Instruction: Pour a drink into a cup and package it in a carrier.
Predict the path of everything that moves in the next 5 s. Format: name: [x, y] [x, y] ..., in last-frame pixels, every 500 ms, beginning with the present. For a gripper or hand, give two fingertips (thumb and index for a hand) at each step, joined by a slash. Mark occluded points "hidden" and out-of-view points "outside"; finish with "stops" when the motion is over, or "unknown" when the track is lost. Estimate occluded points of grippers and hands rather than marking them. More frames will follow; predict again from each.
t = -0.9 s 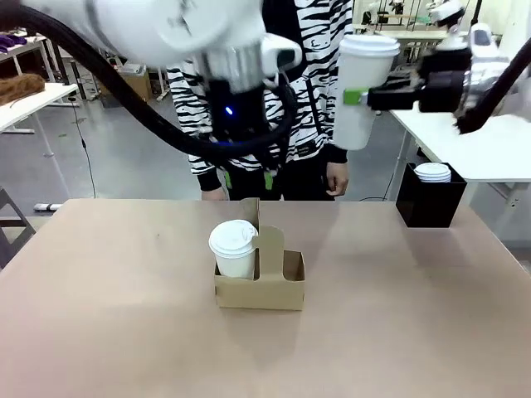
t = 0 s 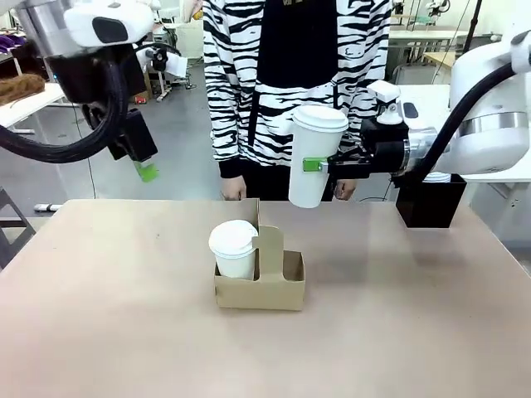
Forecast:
white lidded paper cup: [315, 156] [312, 160] [296, 191] [288, 219] [285, 234] [286, 246] [289, 248] [292, 250] stops
hand on the right: [339, 194]/[338, 198] [345, 194]/[349, 196] [344, 193]/[347, 197] outside [344, 189]/[345, 195] [343, 189]/[344, 195] [341, 189]/[343, 194] outside outside [341, 190]/[342, 196] [341, 193]/[341, 198]
robot's left gripper: [150, 178]/[125, 156] [154, 178]/[128, 157] [98, 211]/[96, 184] [85, 231]/[93, 200] [87, 227]/[94, 196] stops
robot's right gripper: [297, 150]/[303, 164] [295, 152]/[302, 166] [274, 191]/[284, 207] [268, 213]/[281, 231] [264, 229]/[278, 247] [265, 241]/[280, 260] [269, 243]/[286, 265] [274, 231]/[293, 257] [298, 224]/[317, 250] [335, 207]/[348, 230] [426, 198]/[418, 215]

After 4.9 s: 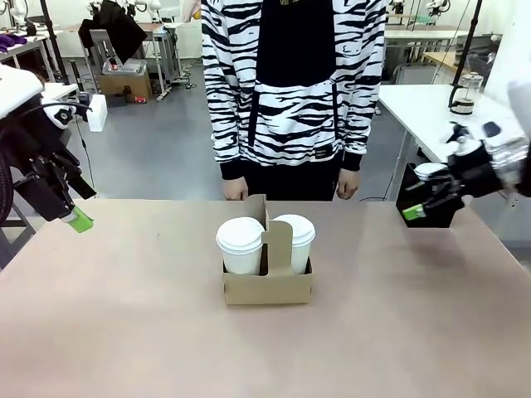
white lidded paper cup: [292, 251] [292, 251] [292, 251] [292, 251] [291, 247] [289, 225] [321, 170] [380, 133] [450, 106] [476, 99] [488, 99]
white lidded paper cup: [242, 254] [242, 254] [242, 254] [242, 254] [242, 249] [242, 226] [299, 175] [364, 135] [423, 104] [452, 99] [470, 99]
brown cardboard cup carrier: [267, 261] [267, 261] [267, 261] [267, 261] [267, 257] [265, 235] [310, 180] [371, 140] [434, 107] [463, 102] [476, 101]
hand on the left: [246, 199]/[239, 201] [246, 198]/[240, 201] [247, 197]/[241, 200] [264, 155]/[256, 160] [272, 205]/[261, 213] [274, 188]/[265, 192] [319, 135]/[312, 142] [385, 103]/[379, 109] [454, 77]/[449, 83] [490, 70]/[486, 76] [504, 71]/[500, 77]
hand on the right: [341, 192]/[341, 197] [341, 194]/[341, 199] [341, 195]/[341, 200] [342, 192]/[339, 197] [338, 182]/[335, 187] [329, 173]/[327, 177] outside outside outside outside outside
robot's right gripper: [408, 197]/[404, 215] [473, 203]/[454, 216] stops

